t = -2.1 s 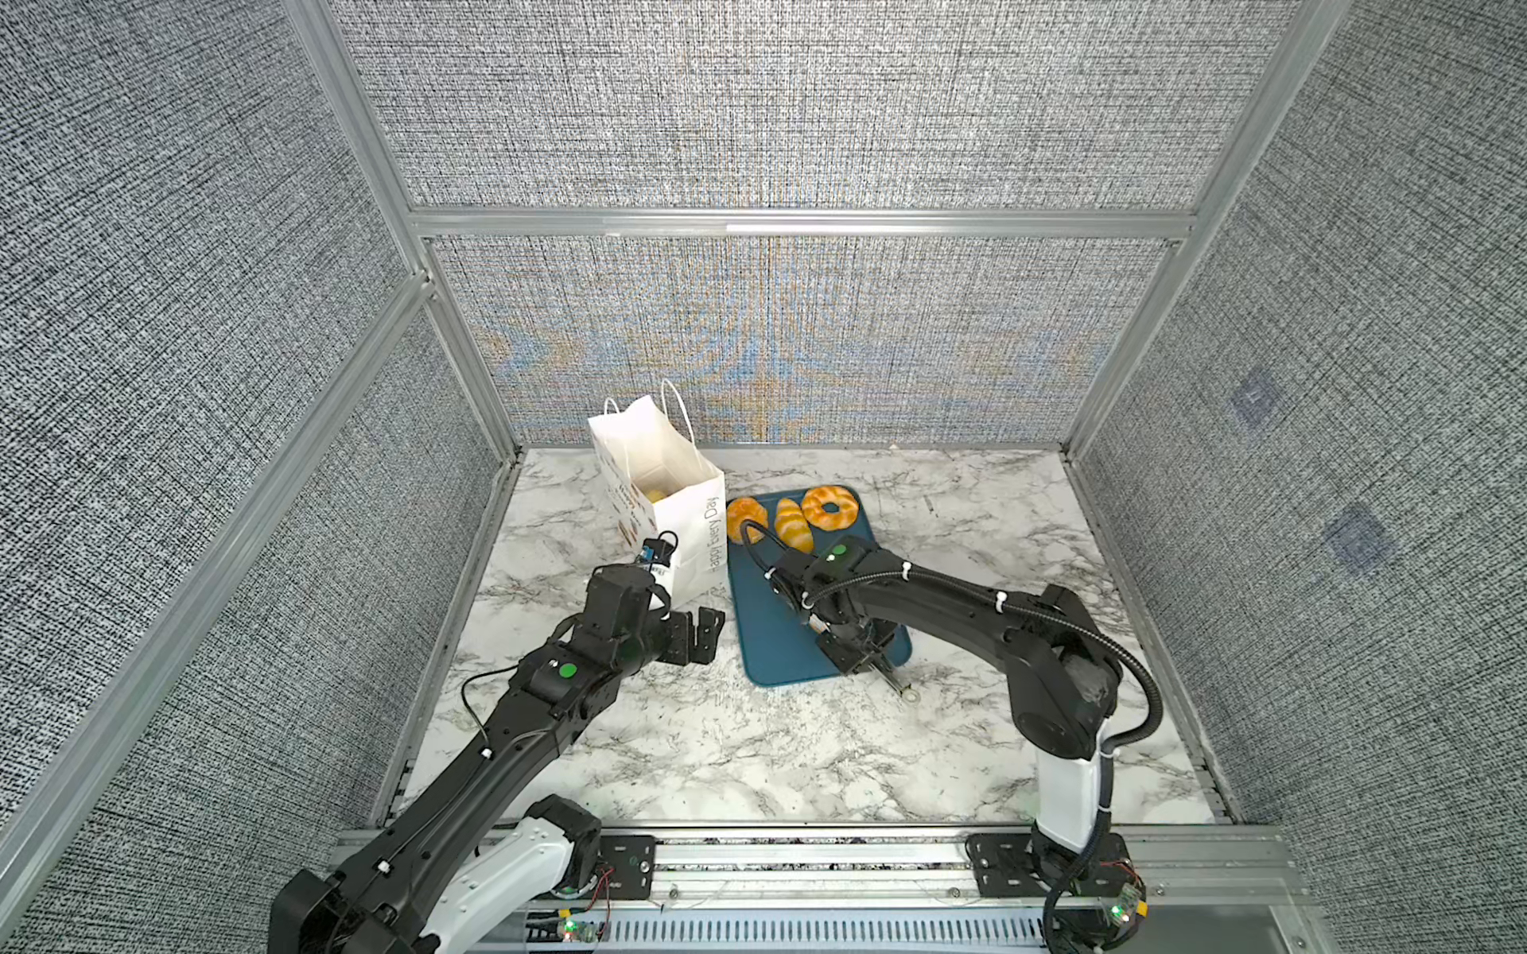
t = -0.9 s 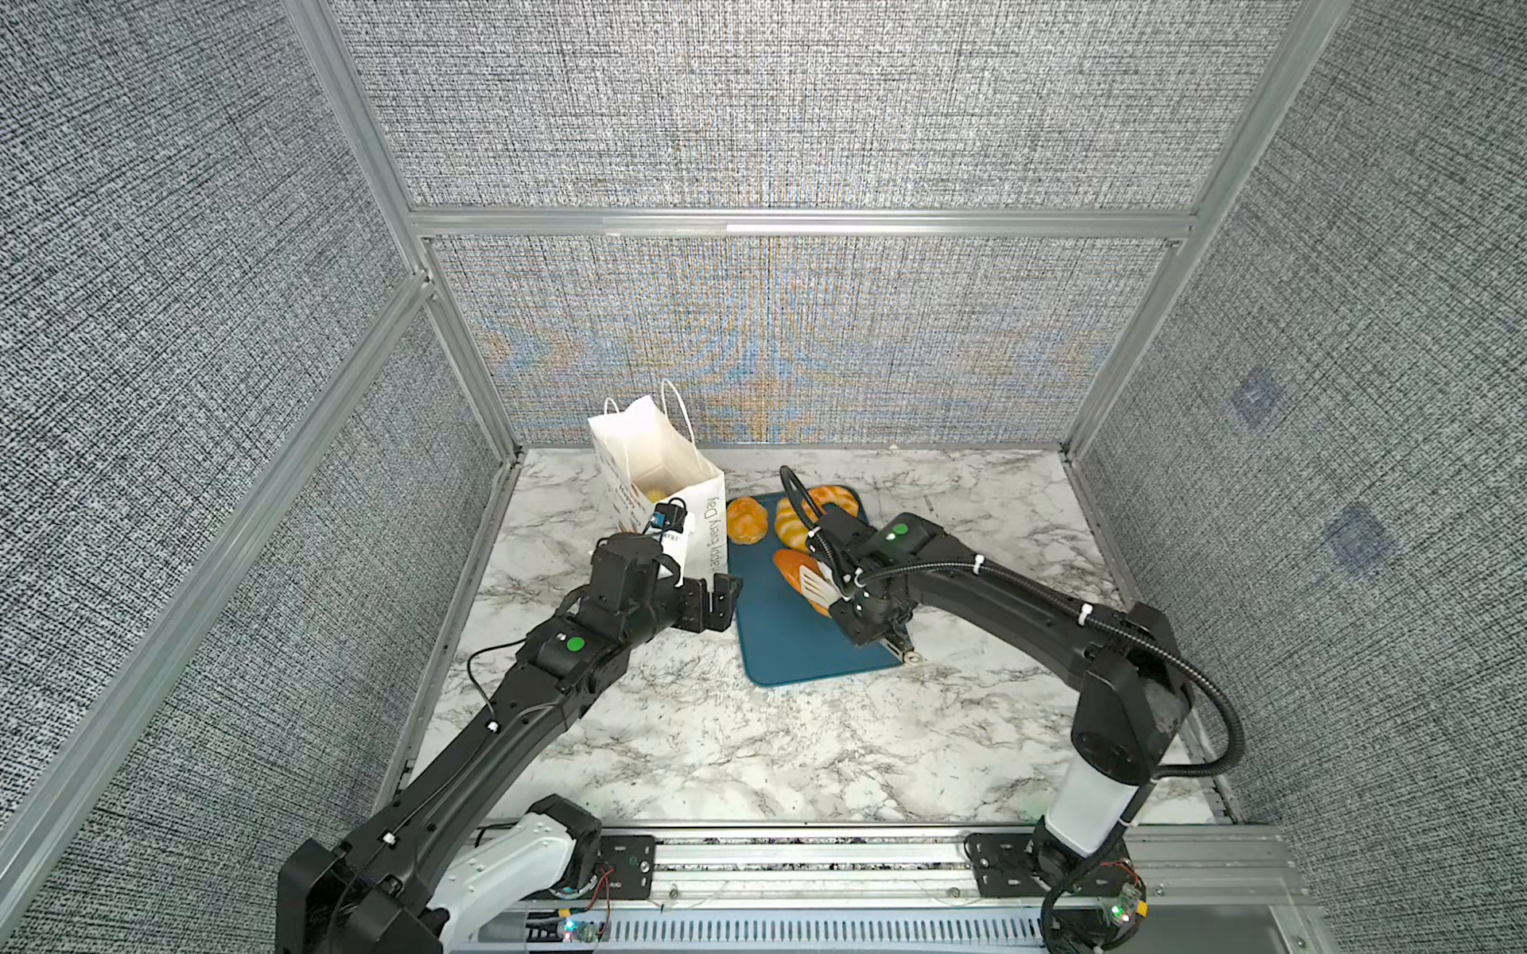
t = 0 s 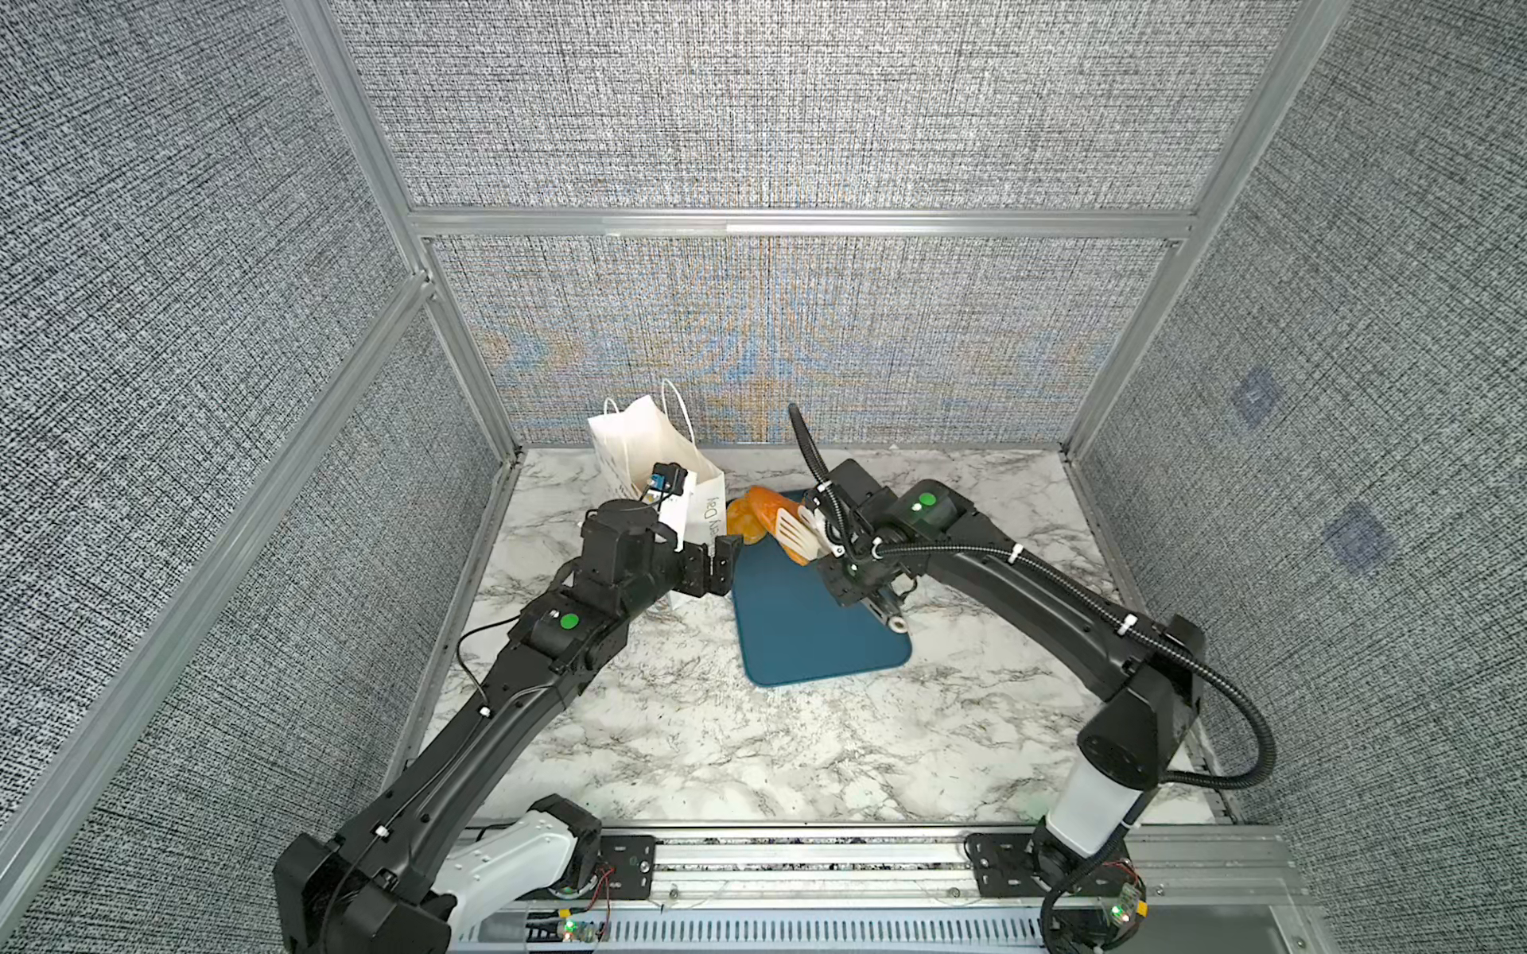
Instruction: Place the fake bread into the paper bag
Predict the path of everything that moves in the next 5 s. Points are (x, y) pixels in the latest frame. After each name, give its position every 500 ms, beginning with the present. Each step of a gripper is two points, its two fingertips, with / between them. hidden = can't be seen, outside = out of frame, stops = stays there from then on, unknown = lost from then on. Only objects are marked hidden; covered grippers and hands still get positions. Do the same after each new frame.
orange baguette loaf: (783, 522) (773, 475) (749, 439) (704, 410) (657, 411) (645, 423) (651, 425) (655, 419) (659, 428) (660, 455) (661, 481)
left gripper: (737, 539)/(702, 544) (733, 525)/(697, 529) (712, 505)/(675, 513) (680, 486)/(641, 497) (640, 484)/(604, 496) (625, 492)/(588, 504) (626, 498)/(588, 509) (627, 501)/(589, 510) (632, 502)/(593, 511) (639, 503)/(599, 512) (646, 505)/(606, 512)
right gripper: (780, 513)/(797, 503) (771, 470)/(790, 463) (750, 438)/(771, 431) (708, 410)/(732, 402) (661, 412)/(688, 403) (649, 424)/(675, 415) (654, 425)/(680, 416) (660, 417)/(684, 411) (663, 412)/(690, 407) (662, 418)/(694, 413) (661, 424)/(697, 420)

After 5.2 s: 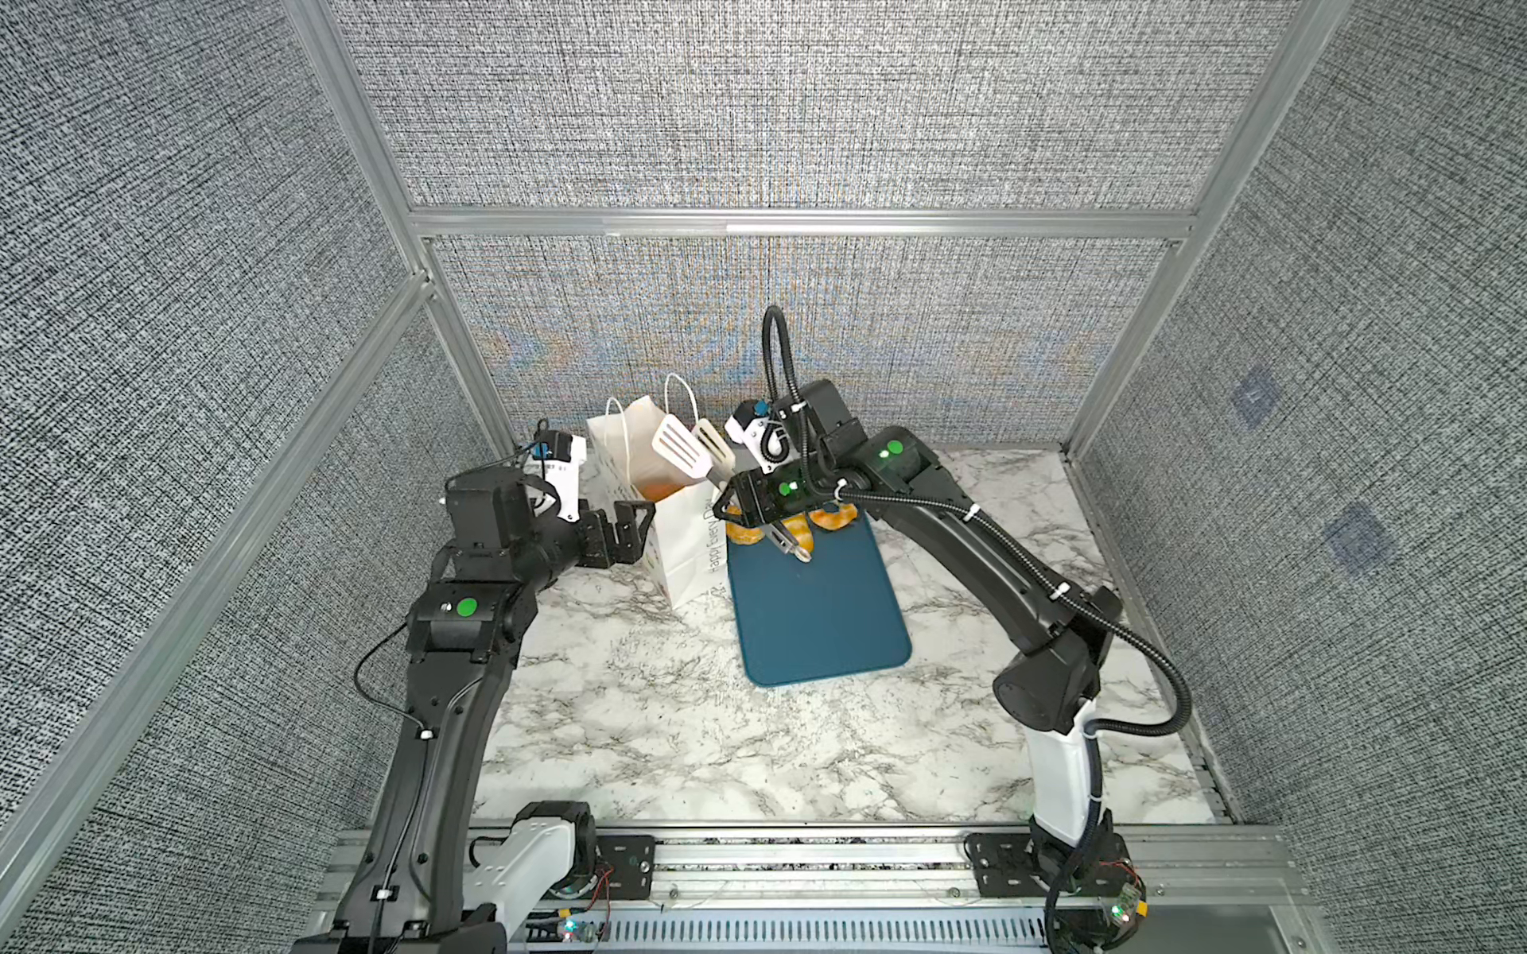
left gripper: (649, 506)/(608, 513) (688, 512)/(646, 521) (727, 515)/(685, 524) (762, 519)/(723, 526) (787, 534)/(750, 538) (784, 560)/(748, 560) (779, 573)/(745, 571) stops
right gripper: (661, 427)/(699, 422) (681, 422)/(722, 416) (729, 424)/(774, 417) (796, 449)/(842, 447) (825, 492)/(867, 490) (799, 526)/(837, 515) (785, 532)/(819, 520) (786, 530)/(810, 520) (796, 547)/(817, 534) (797, 560)/(823, 542) (787, 557)/(820, 536)

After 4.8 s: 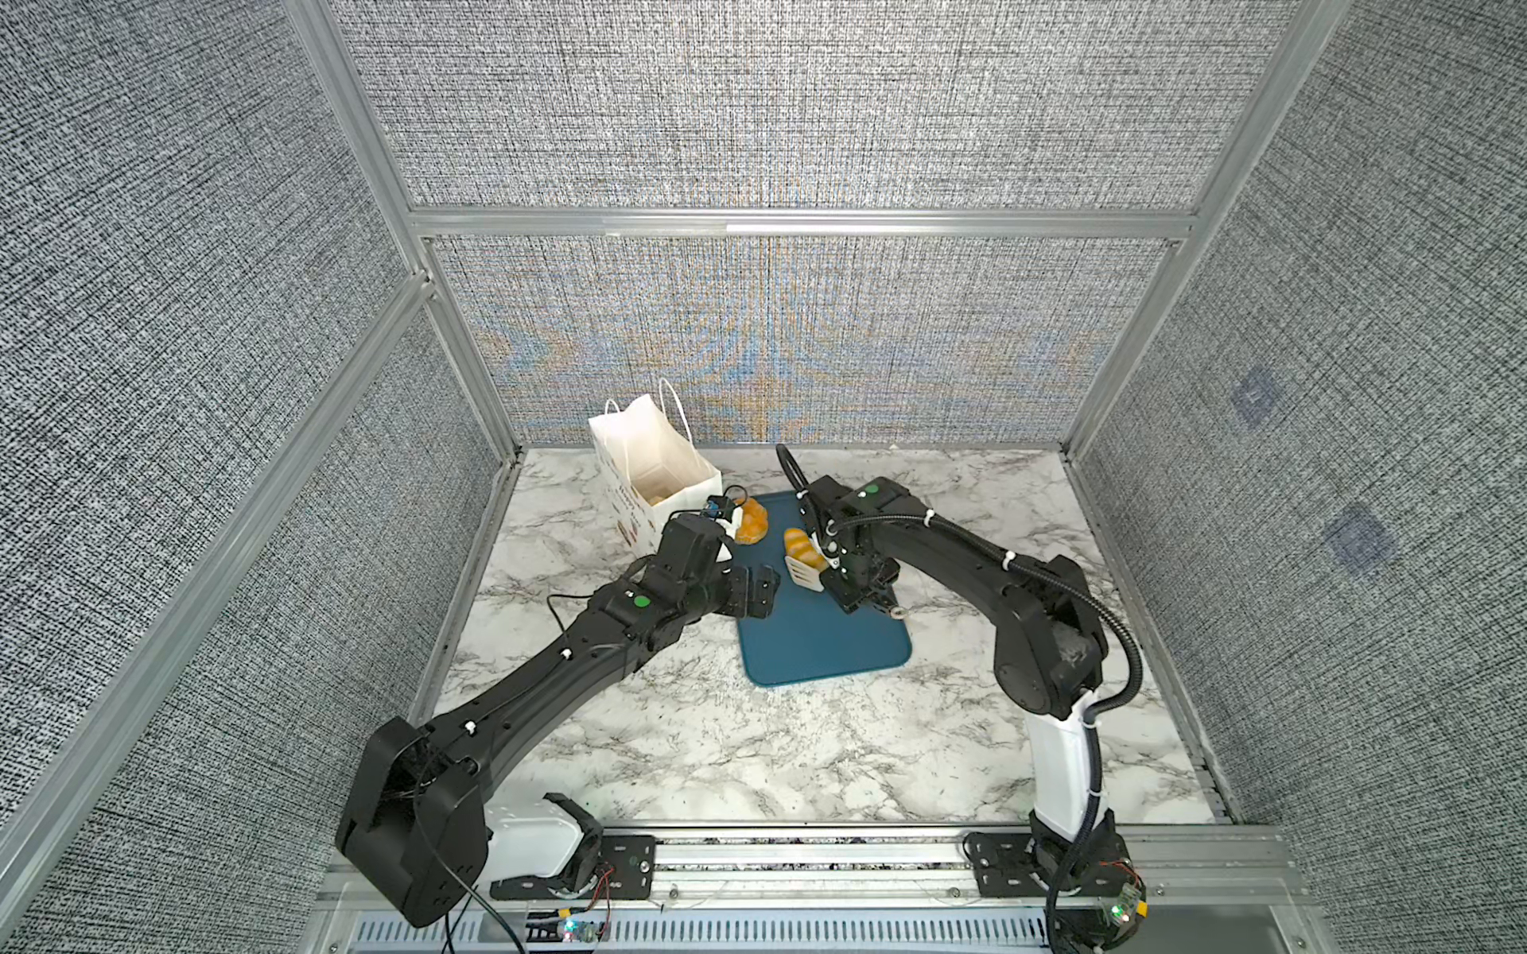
striped yellow croissant: (806, 553) (805, 553) (803, 554) (800, 545) (796, 517) (788, 470) (761, 419) (712, 408) (654, 420) (661, 432) hidden
left gripper: (775, 572)/(744, 570) (776, 572)/(744, 570) (777, 571)/(744, 569) (774, 564)/(743, 562) (772, 550)/(739, 549) (755, 518)/(721, 522) (725, 477)/(689, 482) (682, 470)/(647, 476) (630, 482)/(599, 491) (635, 496)/(606, 505) (649, 510)/(616, 515)
right gripper: (790, 560)/(823, 539) (786, 551)/(815, 534) (786, 542)/(807, 532) (784, 528)/(803, 519) (781, 502)/(800, 494) (773, 461)/(793, 453) (747, 413)/(774, 403) (699, 402)/(730, 390) (644, 417)/(675, 401) (650, 433)/(683, 417) (642, 441)/(697, 415)

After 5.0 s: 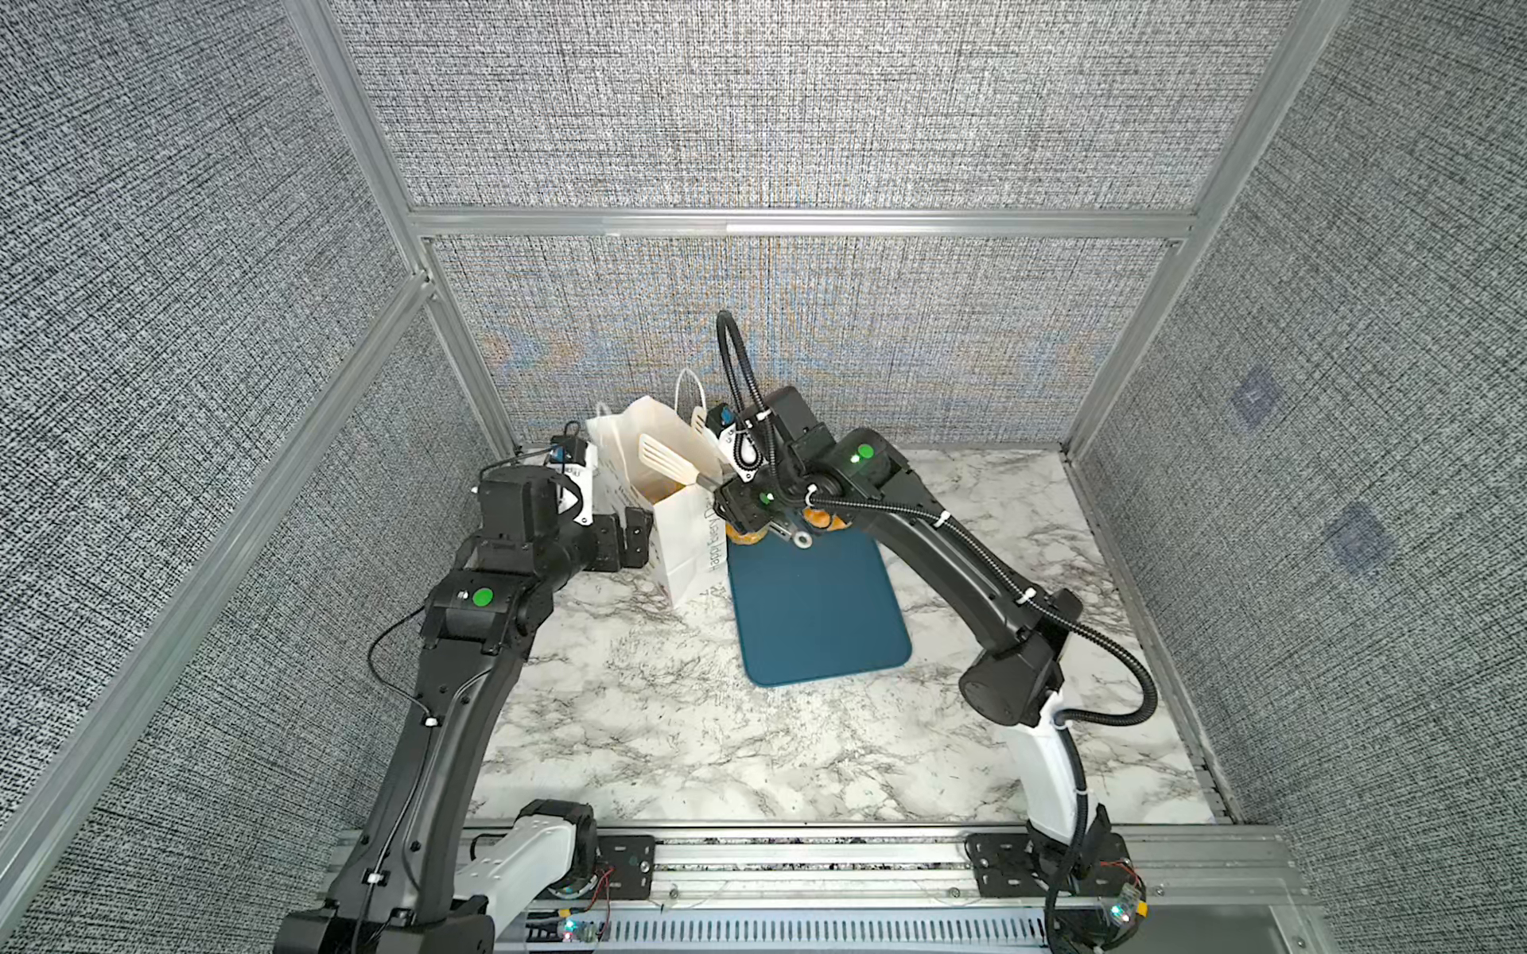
ring-shaped bread: (830, 506) (830, 506) (830, 506) (830, 506) (830, 506) (830, 506) (831, 509) (832, 526) (831, 533) stops
left gripper: (649, 510)/(616, 515) (675, 501)/(631, 508) (731, 476)/(687, 480) (815, 488)/(780, 490) (840, 475)/(812, 477) (847, 477)/(821, 477) (836, 491)/(813, 489) (831, 503)/(807, 501) (826, 511)/(803, 509) stops
right gripper: (642, 441)/(697, 415) (661, 427)/(720, 395) (726, 431)/(788, 395) (826, 482)/(882, 455) (825, 504)/(864, 475) (811, 517)/(846, 486) (813, 526)/(843, 497) (819, 543)/(844, 512) (819, 550)/(843, 517) (815, 551)/(838, 521) (811, 551)/(835, 527)

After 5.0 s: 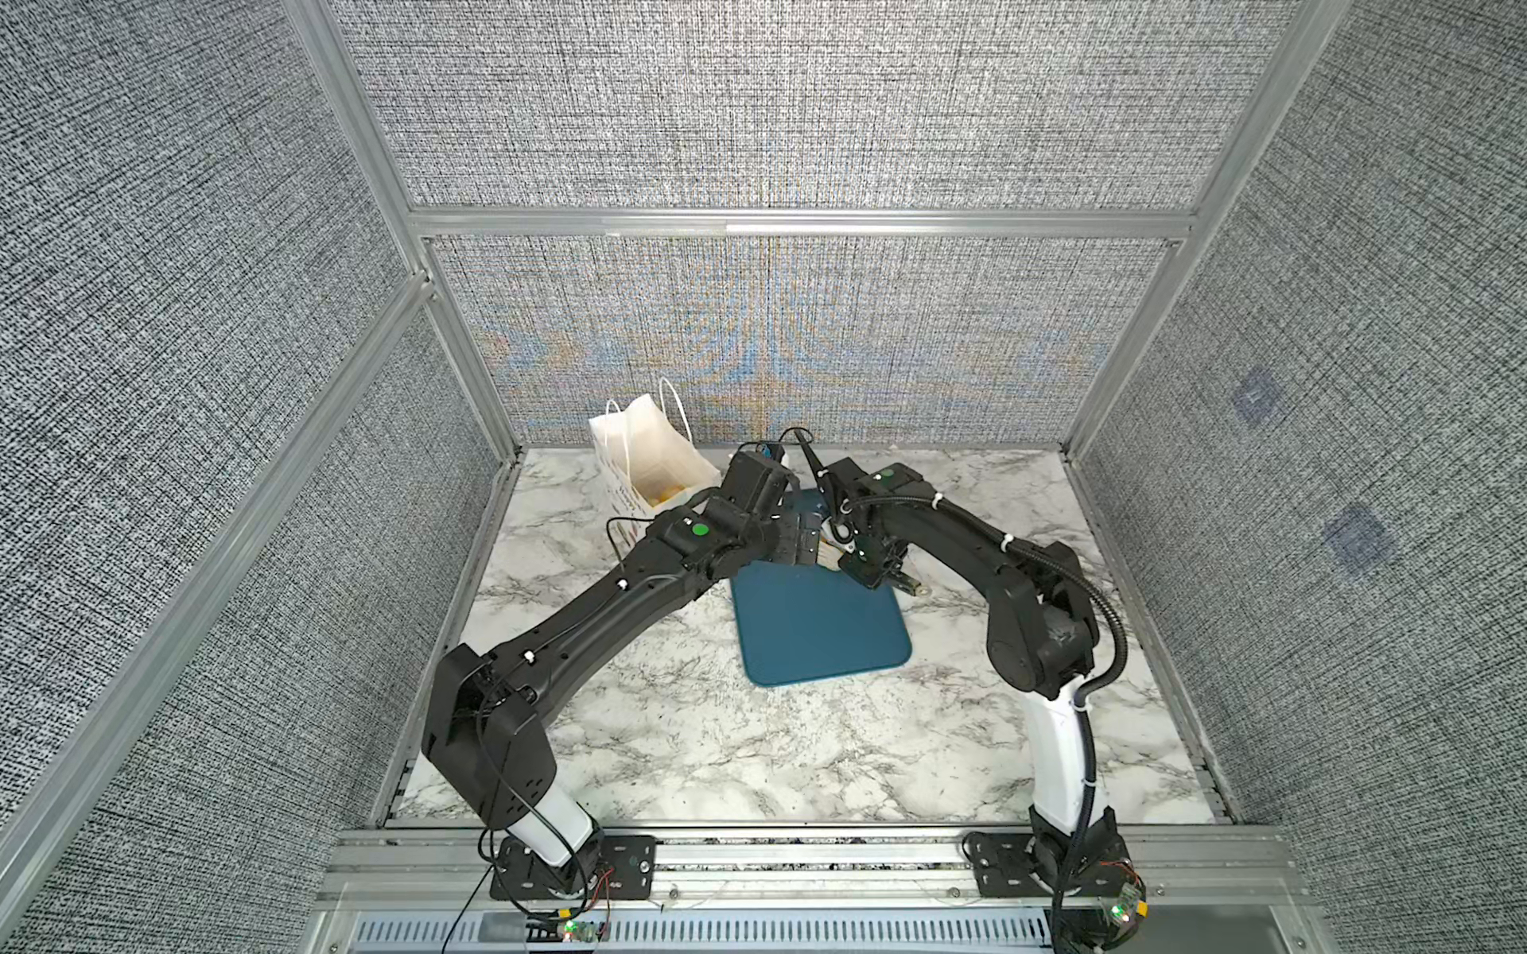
ring-shaped bread: (825, 544) (825, 549) (824, 552) (822, 541) (815, 514) (806, 479) (789, 446) (764, 420) (715, 413) (671, 421) (656, 434)
left gripper: (821, 515)/(797, 513) (818, 520)/(794, 518) (809, 521)/(785, 518) (804, 511)/(780, 509) (796, 498)/(772, 496) (787, 484)/(763, 484) (764, 470)/(738, 474) (736, 460)/(710, 467) (700, 464)/(673, 477) (666, 472)/(639, 488) (661, 489)/(635, 503)
right gripper: (811, 551)/(835, 527) (809, 551)/(830, 532) (807, 543)/(824, 532) (804, 526)/(820, 517) (796, 497)/(812, 488) (787, 462)/(801, 455) (770, 429)/(786, 422) (743, 405)/(760, 394) (697, 399)/(714, 387) (659, 409)/(675, 397) (644, 420)/(661, 410)

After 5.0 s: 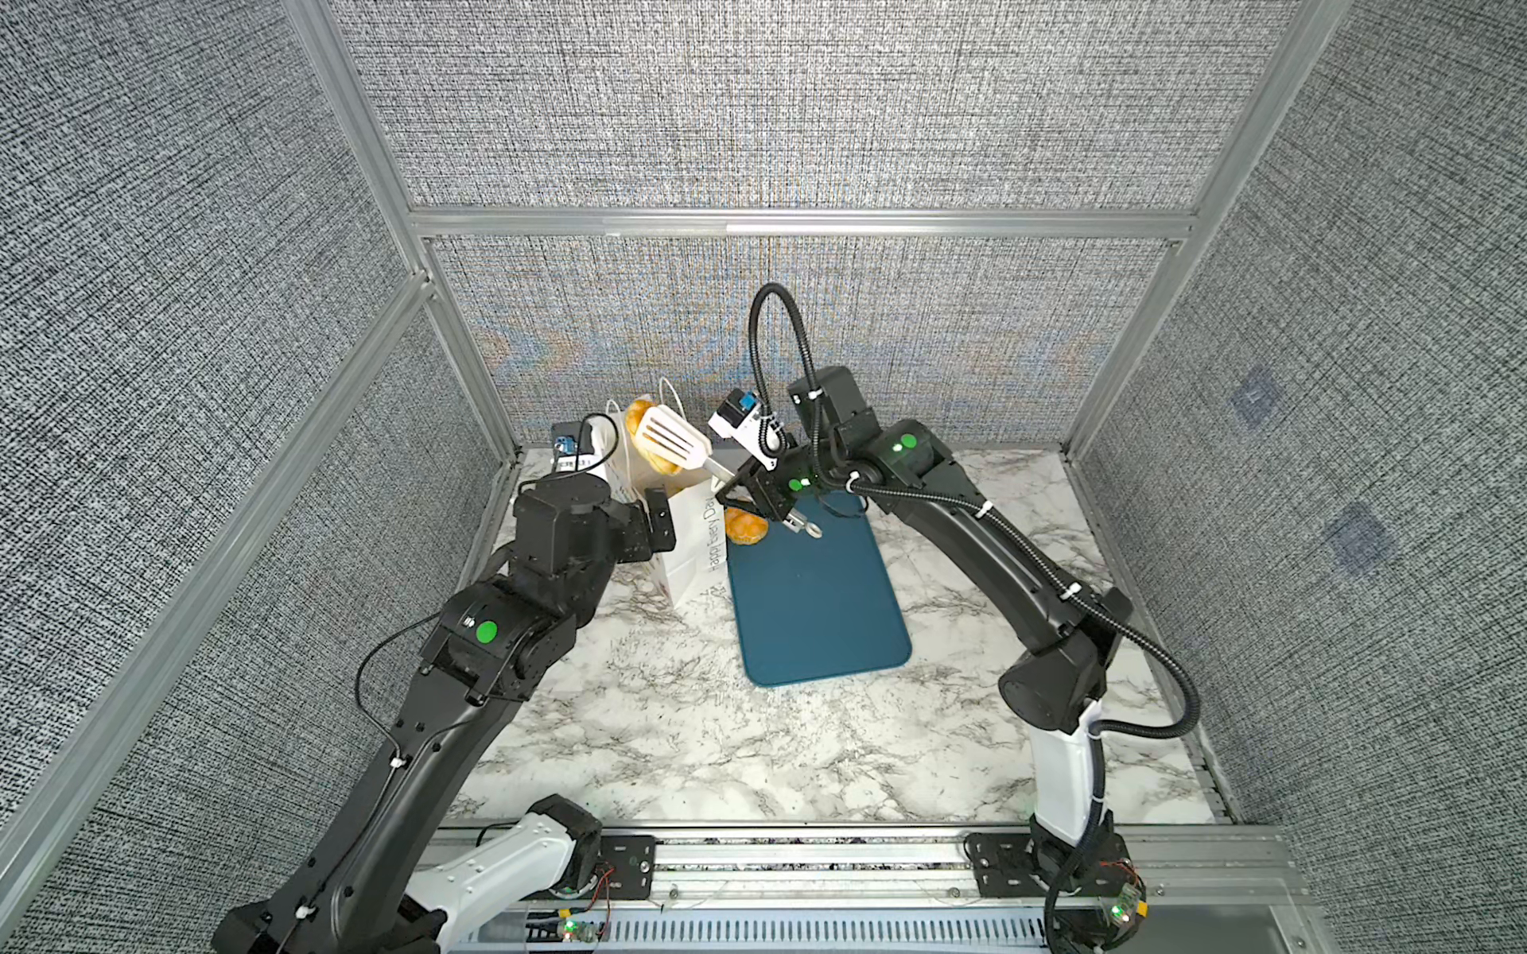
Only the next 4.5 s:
ring-shaped bread: (656, 434) (655, 439) (655, 455) (645, 491) stops
left gripper: (661, 489)/(635, 503) (659, 497)/(632, 508) (660, 498)/(634, 508) (670, 499)/(643, 509) (686, 502)/(655, 514) (712, 516)/(682, 525) (733, 527)/(704, 535) (742, 545)/(716, 547) (741, 557)/(716, 559) (743, 563)/(720, 566)
right gripper: (644, 420)/(661, 410) (642, 423)/(659, 413) (642, 427)/(666, 414) (650, 436)/(687, 414) (674, 445)/(715, 418) (727, 465)/(775, 434) (757, 493)/(805, 466) (769, 526)/(811, 495) (764, 536)/(799, 503) (753, 538)/(786, 503)

